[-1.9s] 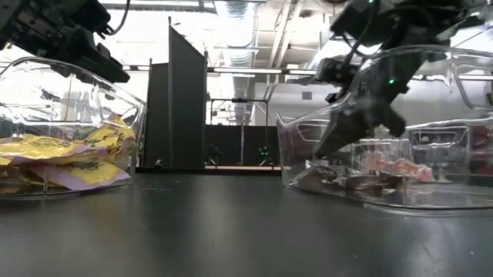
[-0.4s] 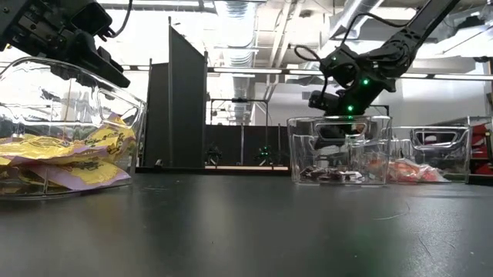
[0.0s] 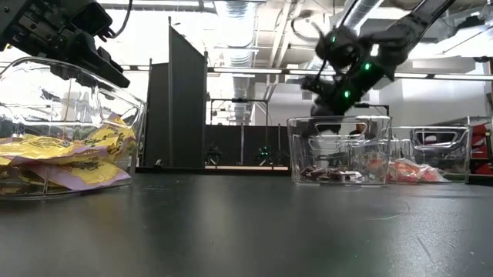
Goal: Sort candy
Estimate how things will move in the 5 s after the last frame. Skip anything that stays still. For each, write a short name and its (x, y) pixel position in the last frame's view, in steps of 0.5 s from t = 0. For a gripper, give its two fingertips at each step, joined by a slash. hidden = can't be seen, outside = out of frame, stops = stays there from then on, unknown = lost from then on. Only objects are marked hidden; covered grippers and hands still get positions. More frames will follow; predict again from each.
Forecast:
clear bin of yellow candy packets: (63, 135) (63, 135) (63, 135) (63, 135) (63, 135) (63, 135) (63, 135) (63, 135) (92, 138) (128, 141) (165, 145)
robot's left gripper: (124, 82)/(124, 82) (125, 80)/(125, 80) (128, 75)/(128, 75) (128, 75)/(128, 75) (128, 75)/(128, 75) (129, 68)/(129, 68) (64, 102)/(64, 102) (83, 127)/(83, 127) (129, 161)/(129, 161) (220, 149)/(220, 149) (271, 128)/(271, 128)
robot's right gripper: (300, 138)/(300, 138) (301, 101)/(301, 101) (327, 148)/(327, 148) (330, 149)/(330, 149) (337, 154)/(337, 153) (314, 127)/(314, 127) (296, 90)/(296, 90) stops

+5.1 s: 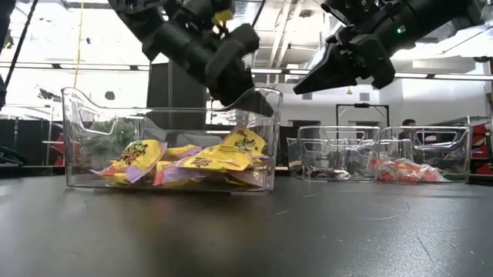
clear bin of dark candies: (335, 154) (335, 154) (335, 154) (335, 154) (335, 154) (335, 154) (335, 154) (335, 154) (336, 154) (338, 154) (344, 150)
clear bin of yellow candy packets: (172, 145) (172, 145) (172, 145) (197, 147) (227, 148) (254, 148) (260, 148) (257, 150) (260, 151) (265, 151) (277, 151)
robot's left gripper: (273, 115)/(273, 115) (204, 72)/(199, 69) outside (61, 139)/(61, 139) (157, 139)/(157, 139) (196, 129)/(196, 129) (210, 119)/(210, 119) (178, 108)/(178, 108) (183, 139)/(183, 139) (206, 165)/(206, 165) (233, 171)/(233, 171)
robot's right gripper: (295, 89)/(295, 89) (293, 86)/(293, 86) (280, 76)/(279, 76) (275, 95)/(275, 94) (274, 94)/(274, 94) (276, 87)/(276, 87) (276, 113)/(276, 113) (233, 135)/(233, 135) (223, 123)/(223, 122) (231, 93)/(231, 93) (299, 78)/(299, 78)

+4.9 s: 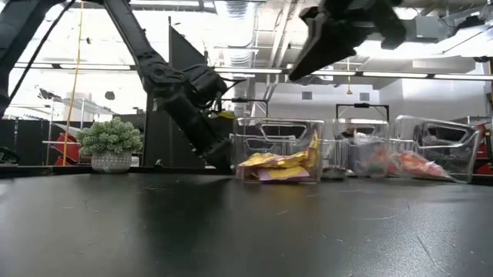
clear bin of yellow candy packets: (278, 151) (271, 151) (266, 151) (264, 151) stops
robot's left gripper: (231, 172)/(231, 172) (217, 168)/(217, 169) (214, 125)/(214, 125) (206, 99)/(206, 99) (200, 76)/(200, 76) (196, 77)/(196, 77) (181, 29)/(181, 29) (145, 67)/(145, 67) (137, 85)/(137, 85) (127, 79)/(127, 79) (124, 82)/(124, 82)
robot's right gripper: (290, 77)/(290, 77) (309, 84)/(309, 83) (269, 142)/(269, 141) (252, 148)/(252, 148) (256, 148)/(256, 148) (258, 147)/(258, 146) (240, 18)/(240, 18) (329, 49)/(329, 49) (360, 85)/(360, 85) (387, 82)/(387, 82) (398, 66)/(398, 66)

